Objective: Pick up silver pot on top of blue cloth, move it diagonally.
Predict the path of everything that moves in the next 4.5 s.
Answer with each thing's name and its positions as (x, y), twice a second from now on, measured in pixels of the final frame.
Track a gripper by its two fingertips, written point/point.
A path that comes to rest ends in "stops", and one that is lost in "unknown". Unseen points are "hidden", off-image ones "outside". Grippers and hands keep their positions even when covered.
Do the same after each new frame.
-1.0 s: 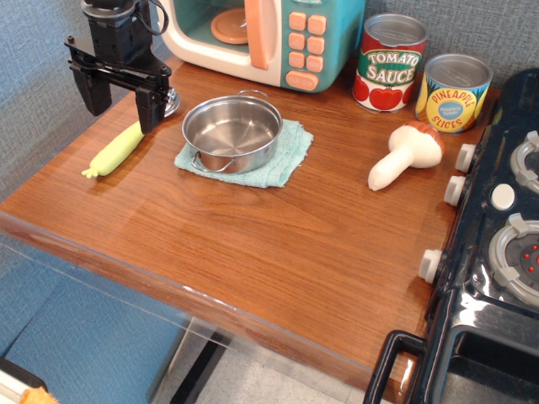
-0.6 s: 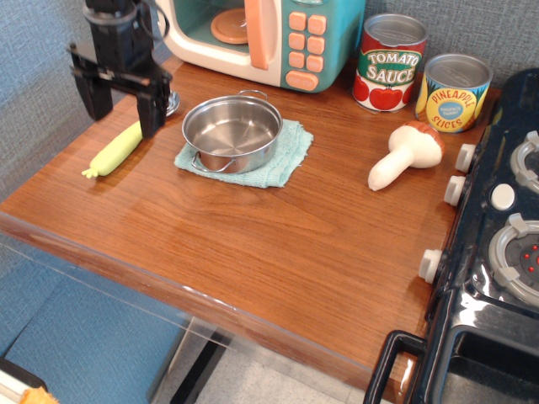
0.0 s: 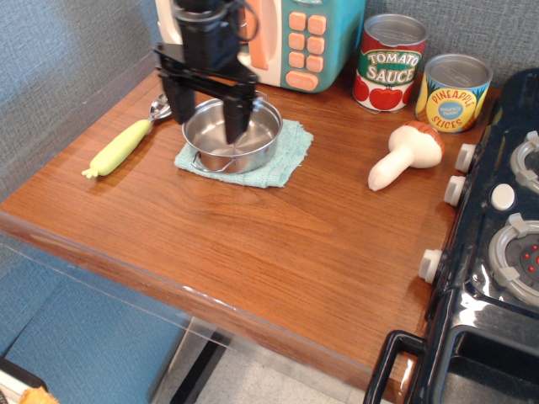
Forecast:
silver pot: (232, 134) (232, 134) (232, 134) (222, 132) (201, 129) (234, 193) (265, 238) (276, 248) stops
black robot gripper: (184, 121)/(233, 141) (235, 132)/(282, 151) (249, 145)/(280, 160) (254, 156)/(264, 162) (238, 147)/(248, 153) (264, 224)/(273, 232) (288, 275)/(299, 285) (296, 276)/(315, 293) (293, 227)/(347, 273) (251, 183)/(313, 225)

